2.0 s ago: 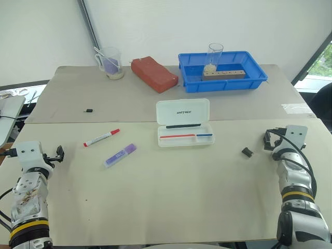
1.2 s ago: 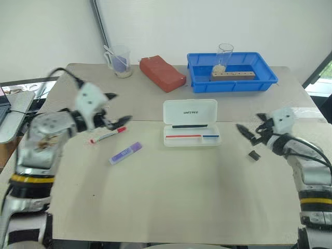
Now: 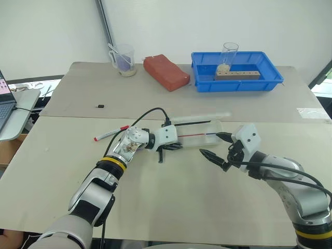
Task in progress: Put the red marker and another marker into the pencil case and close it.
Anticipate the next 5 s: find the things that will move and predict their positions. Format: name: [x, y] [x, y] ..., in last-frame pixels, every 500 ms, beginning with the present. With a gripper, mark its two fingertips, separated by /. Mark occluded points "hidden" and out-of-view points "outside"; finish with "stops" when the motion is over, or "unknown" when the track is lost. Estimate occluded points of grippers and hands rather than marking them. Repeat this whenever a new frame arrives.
translucent white pencil case: [196, 130] [190, 153] [188, 157] [188, 149] stops
red-capped white marker: [112, 133] [113, 133] [113, 133] [113, 133] [113, 133] [113, 133] [111, 133] [114, 130] [126, 118] [164, 120] [188, 152]
left gripper: [183, 147]/[182, 144] [173, 169]/[172, 165] [171, 179]/[170, 176] [173, 175]/[172, 172] [170, 183]/[172, 168] [170, 175]/[170, 148] [119, 128]/[105, 114] [113, 139]/[103, 131] [122, 125]/[119, 121] [157, 125]/[156, 119] [182, 154]/[182, 143]
right gripper: [199, 149]/[215, 134] [199, 164]/[210, 144] [196, 159]/[208, 141] [200, 168]/[209, 148] [202, 174]/[211, 153] [203, 166]/[211, 146] [170, 138]/[181, 114] [158, 137]/[169, 112] [176, 149]/[186, 126] [201, 167]/[209, 144] [203, 166]/[213, 143]

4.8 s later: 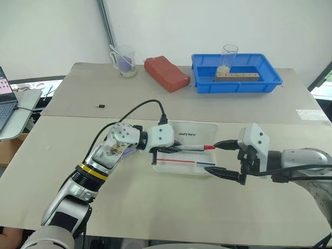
red-capped white marker: [190, 148] [185, 157] [186, 155] [187, 154] [187, 154] [186, 154] stops
purple highlighter marker: [128, 151] [128, 151] [129, 150] [130, 150] [138, 136] [166, 155] [177, 165] stops
small black eraser: hidden hidden hidden [258, 158] hidden hidden hidden [256, 157] [256, 156] [256, 157] [234, 156]
left gripper: [183, 150]/[182, 145] [181, 160]/[182, 140] [153, 162]/[147, 145] [128, 161]/[122, 151] [134, 144]/[130, 135] [159, 160]/[158, 151] [169, 171]/[170, 154] [170, 168]/[174, 139] [181, 165]/[183, 131] [184, 167]/[185, 133] [177, 172]/[178, 139]
right gripper: [204, 168]/[213, 145] [201, 162]/[212, 141] [185, 162]/[192, 137] [172, 160]/[176, 134] [181, 165]/[186, 140] [195, 170]/[201, 147] [200, 172]/[206, 149] [219, 164]/[228, 144] [240, 163]/[252, 148] [248, 160]/[253, 155] [228, 158]/[229, 154]

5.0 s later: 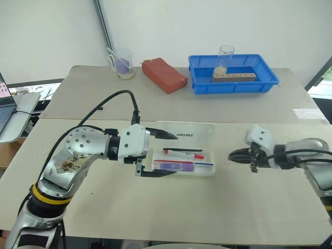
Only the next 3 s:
translucent white pencil case: [184, 149] [187, 149] [186, 149] [187, 149] [185, 149] [185, 155] [186, 161]
small black eraser: [234, 156] [206, 164] [205, 167] [206, 167] [204, 167] hidden hidden
left gripper: [177, 172]/[178, 139] [167, 186]/[170, 152] [166, 185]/[168, 151] [146, 109]/[145, 108] [162, 123]/[162, 120] [167, 142]/[167, 138] [171, 160]/[172, 155]
right gripper: [228, 158]/[229, 154] [200, 167]/[201, 163] [201, 174]/[202, 151] [193, 136]/[205, 115] [192, 132]/[206, 111] [195, 146]/[205, 125] [197, 161]/[205, 139]

